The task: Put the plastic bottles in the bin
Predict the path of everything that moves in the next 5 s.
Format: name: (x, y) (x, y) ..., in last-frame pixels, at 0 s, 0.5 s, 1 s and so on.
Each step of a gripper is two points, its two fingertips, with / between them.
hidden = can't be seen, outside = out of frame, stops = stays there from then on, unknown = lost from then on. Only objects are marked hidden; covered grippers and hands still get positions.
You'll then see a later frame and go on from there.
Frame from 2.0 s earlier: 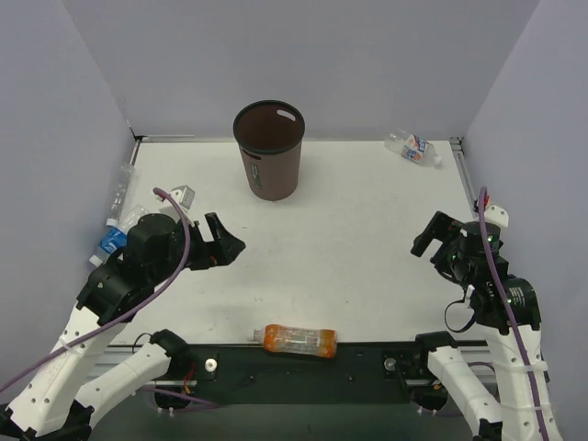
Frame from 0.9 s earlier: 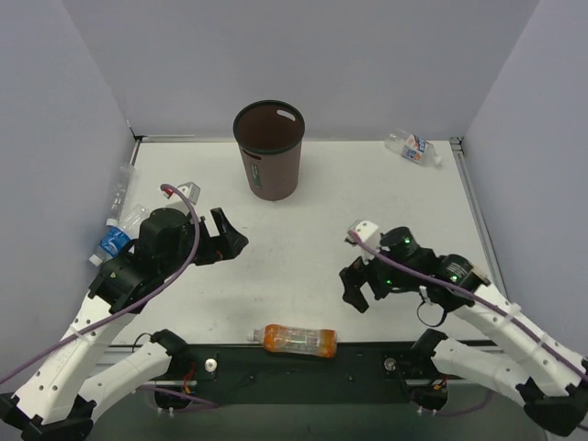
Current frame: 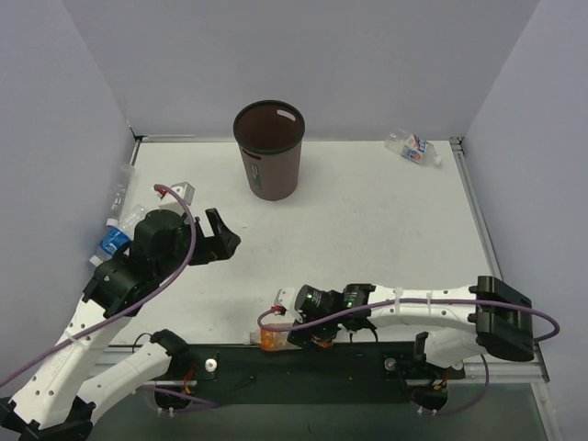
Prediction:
orange-labelled plastic bottle: (292, 338) (275, 299) (278, 186) (263, 99) (268, 117) (275, 153) (274, 158) stops
blue-labelled plastic bottle: (119, 236) (119, 236) (119, 236) (119, 236) (119, 236) (119, 236) hidden (119, 236) (119, 236) hidden (166, 191)
robot's left gripper: (208, 242)/(239, 238) (198, 245)/(230, 242) (190, 241)/(223, 238) (184, 242)/(217, 240) (173, 238)/(208, 233) (155, 232)/(187, 214) (141, 222)/(172, 214) (122, 223)/(152, 222) (123, 220)/(153, 218) (137, 217)/(160, 212) (148, 163)/(170, 154)
robot's right gripper: (313, 348)/(322, 318) (294, 322)/(302, 303) (295, 210)/(311, 198) (267, 118)/(283, 113) (261, 118)/(289, 113) (313, 117)/(345, 120) (342, 162)/(372, 174) (339, 204)/(371, 213) (335, 208)/(367, 216) (332, 209)/(364, 217) (330, 209)/(362, 217)

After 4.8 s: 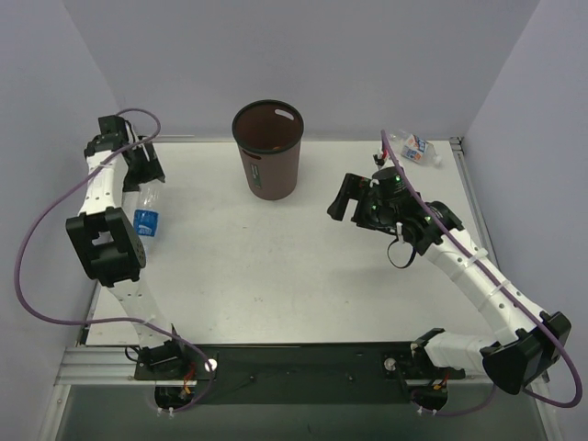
blue-labelled plastic bottle: (147, 212) (194, 161) (239, 117) (268, 93) (267, 115) (270, 135) stops
clear bottle with multicoloured label: (413, 148) (413, 148) (413, 148) (413, 148) (413, 148) (413, 148) (413, 148) (413, 148) (413, 148) (414, 149) (385, 127)
robot's left gripper: (142, 189)/(164, 181) (172, 134)/(189, 118) (208, 71)/(217, 51) (242, 65)/(260, 52) (244, 63)/(274, 53) (198, 128)/(227, 114) (185, 209)/(214, 196) (182, 236)/(210, 219) (182, 219)/(210, 201) (184, 206)/(213, 188) (173, 210)/(203, 194)
robot's right gripper: (329, 211)/(361, 218) (330, 208)/(362, 216) (334, 207)/(365, 216) (342, 212)/(373, 221) (345, 210)/(375, 220) (353, 188)/(383, 201) (386, 149)/(404, 179) (411, 133)/(409, 164) (413, 136)/(401, 160) (416, 141)/(412, 151) (387, 128)/(385, 140)

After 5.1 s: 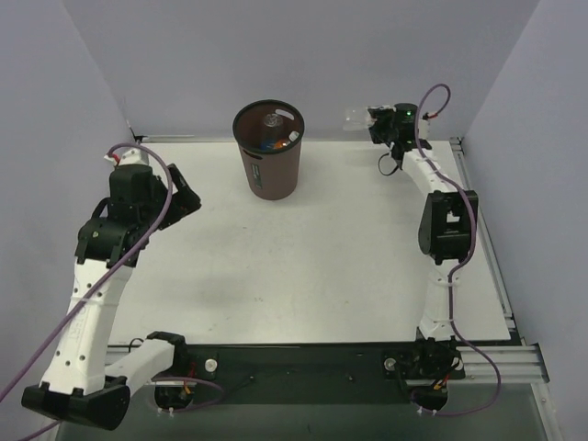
clear bottle with multicoloured label: (373, 118) (315, 67) (282, 106) (263, 147) stops
clear unlabelled plastic bottle: hidden hidden hidden hidden hidden hidden hidden (119, 194) (118, 194) hidden (174, 190)
robot's left gripper: (166, 213)/(197, 197) (148, 229)/(182, 214) (141, 235)/(176, 220) (142, 235)/(178, 221) (150, 232)/(184, 216) (153, 195)/(184, 182) (132, 188)/(161, 184) (128, 188)/(155, 190) (110, 193)/(136, 194) (111, 193)/(127, 193) (150, 187)/(167, 186)
robot's right gripper: (369, 113)/(370, 125) (305, 68)/(314, 76) (269, 92)/(299, 97) (280, 115)/(308, 118) (305, 167)/(335, 167) (324, 201)/(354, 195) (342, 208)/(376, 196) (341, 180)/(374, 177) (334, 162)/(364, 164) (330, 159)/(358, 162) (330, 165)/(358, 169)

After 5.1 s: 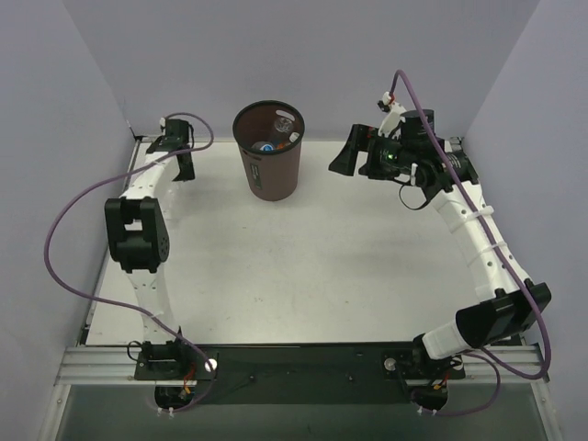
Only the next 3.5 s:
clear unlabelled plastic bottle: (174, 190) (192, 127) (227, 75) (250, 85) (261, 137) stops
robot's left gripper: (164, 182)/(181, 180) (184, 127)/(200, 119) (221, 77)/(238, 76) (241, 83)/(260, 85) (244, 111)/(271, 112) (229, 135)/(255, 128) (227, 226)/(250, 218) (222, 243)/(243, 239)
robot's right gripper: (331, 167)/(359, 170) (340, 171)/(367, 173) (345, 182)/(372, 185) (349, 179)/(376, 183) (349, 177)/(374, 182) (347, 178)/(373, 186) (366, 210)/(396, 221) (377, 241)/(407, 251)

